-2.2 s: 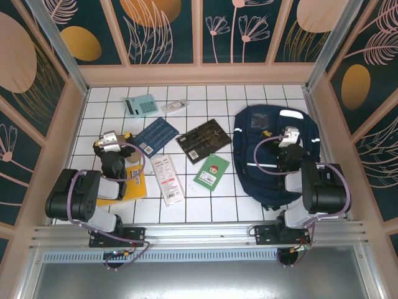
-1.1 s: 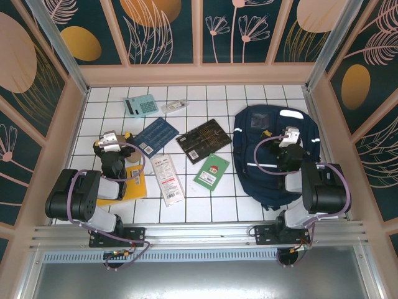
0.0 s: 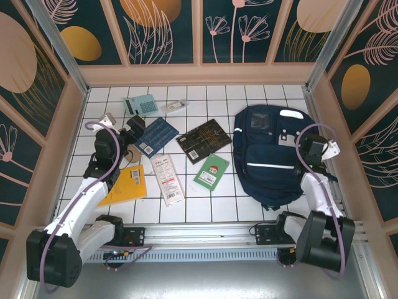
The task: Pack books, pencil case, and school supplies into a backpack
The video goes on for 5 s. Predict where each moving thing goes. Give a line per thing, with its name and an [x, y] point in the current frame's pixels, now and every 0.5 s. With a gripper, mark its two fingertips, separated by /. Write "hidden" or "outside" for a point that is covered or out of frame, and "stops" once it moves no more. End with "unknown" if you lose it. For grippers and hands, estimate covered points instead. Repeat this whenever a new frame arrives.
navy backpack: [275, 155] [267, 148] [250, 137] [245, 133] [245, 133] [244, 131] [239, 130] [237, 130] stops
black book with gold print: [203, 141] [199, 139] [189, 134] [186, 132] [186, 132] [185, 131] [182, 130] stops
small green notebook: [211, 172] [210, 172] [203, 172] [200, 172] [200, 172] [198, 173] [193, 175] stops
dark blue book: [155, 137] [155, 137] [151, 135] [150, 135] [150, 135] [149, 135] stops
robot's left gripper: [126, 130]/[135, 114] [136, 133]/[148, 120] [159, 135]/[174, 127] [200, 151]/[215, 144] [213, 161]/[226, 153] [211, 152]/[211, 152] [193, 144]/[194, 144] [193, 144]/[194, 144] [191, 142]/[200, 139] [231, 153]/[240, 157] [246, 158]/[253, 164]
robot's right gripper: [306, 138]/[318, 157] [280, 141]/[294, 156] [252, 132]/[269, 142] [265, 121]/[283, 131] [268, 128]/[286, 138] [263, 129]/[280, 137] [261, 135]/[272, 140] [266, 138]/[273, 143] [268, 141]/[277, 146] [285, 141]/[294, 149] [283, 143]/[291, 151]

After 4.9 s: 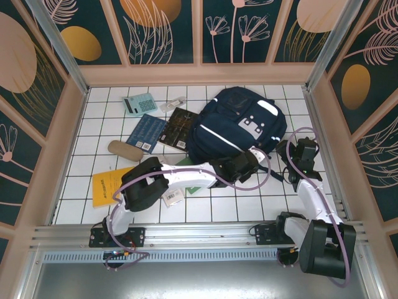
navy backpack: [236, 129] [235, 128] [233, 126] [230, 121] [227, 120] stops
robot's left gripper: [245, 158]/[252, 163] [245, 159]/[249, 163] [241, 153]/[241, 153] [233, 137]/[233, 138] [229, 135]/[229, 135] [227, 131]/[228, 131] stops
robot's right gripper: [283, 143]/[292, 151] [281, 143]/[290, 151] [276, 142]/[286, 151] [262, 140]/[273, 144] [255, 143]/[263, 144] [246, 139]/[254, 140] [245, 136]/[253, 136] [243, 133]/[250, 133] [243, 135]/[249, 133] [242, 136]/[248, 135] [245, 137]/[246, 137]

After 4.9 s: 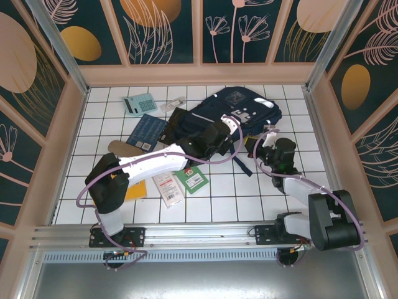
robot's left gripper: [227, 130]/[227, 131] [229, 131]/[229, 131] [232, 133]/[232, 133] [238, 130]/[238, 130] [237, 127]/[237, 127] [230, 120]/[237, 119] [199, 109]/[210, 105] [198, 146]/[205, 145] [206, 159]/[212, 159] [210, 156]/[217, 156] [211, 157]/[212, 157]
robot's right gripper: [246, 136]/[246, 136] [234, 142]/[235, 142] [226, 145]/[226, 145] [232, 144]/[232, 144] [222, 143]/[222, 143] [215, 144]/[215, 144] [206, 154]/[214, 150] [222, 141]/[236, 140] [231, 141]/[245, 141] stops

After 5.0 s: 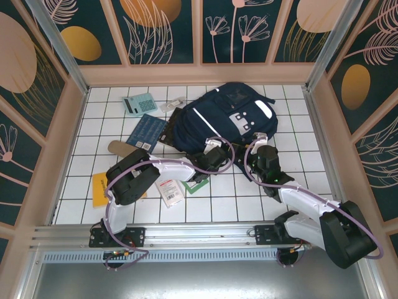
navy backpack: [225, 121] [225, 121] [225, 121] [226, 121] [231, 122] [241, 124] [243, 126] [247, 128] [248, 128] [248, 127] [249, 125]
robot's left gripper: [211, 157]/[212, 157] [210, 156]/[211, 156] [212, 156]/[213, 156] [216, 157]/[217, 157] [214, 153]/[214, 153] [206, 146]/[206, 146] [211, 145]/[211, 145] [219, 153]/[219, 153] stops
robot's right gripper: [232, 143]/[246, 144] [232, 144]/[245, 145] [230, 150]/[240, 155] [229, 143]/[236, 148] [249, 141]/[249, 141] [269, 137]/[269, 138] [261, 130]/[270, 136] [236, 149]/[246, 155] [238, 152]/[248, 162] [247, 154]/[251, 158] [269, 147]/[269, 147]

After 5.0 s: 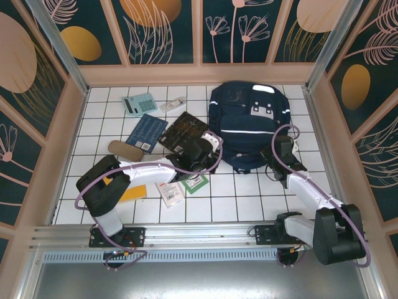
robot's left gripper: [220, 155]/[220, 155] [230, 156]/[236, 158] [233, 157]/[242, 160] [237, 159]/[238, 159] [221, 150]/[221, 150] [211, 135]/[212, 135] [202, 123]/[203, 123] [199, 129]/[199, 129] [214, 146]/[214, 146] stops
robot's right gripper: [269, 147]/[269, 147] [269, 147]/[269, 147] [268, 147]/[268, 147] [268, 147]/[268, 147] [275, 146]/[275, 146] [279, 145]/[279, 146] [287, 140]/[287, 140] [272, 134]/[279, 138] [239, 145]/[246, 149] [240, 150]/[246, 157] [247, 144]/[251, 149]

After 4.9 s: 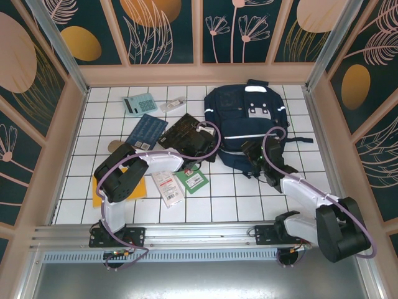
dark blue book: [147, 133] [147, 133] [147, 133] [147, 133] [147, 133] [147, 133] [147, 133] [147, 133] [149, 137] [150, 141] [150, 141]
long white stationery packet: [165, 181] [165, 181] [165, 181] [165, 181] [165, 181] [165, 181] [165, 181] [165, 181] [168, 184] [170, 188] [170, 188]
robot's left gripper: [214, 148]/[214, 148] [214, 148]/[215, 148] [211, 137]/[212, 137] [210, 128]/[210, 128] [191, 127]/[201, 123] [169, 129]/[187, 121] [163, 131]/[177, 122] [165, 132]/[177, 124] [170, 138]/[179, 131] [167, 143]/[178, 136] [173, 144]/[177, 142]
robot's right gripper: [245, 144]/[250, 150] [253, 146]/[253, 146] [263, 143]/[263, 143] [267, 144]/[267, 144] [257, 139]/[263, 144] [227, 140]/[238, 142] [202, 143]/[213, 145] [192, 137]/[203, 140] [191, 123]/[202, 127] [194, 127]/[206, 129] [192, 131]/[204, 133]

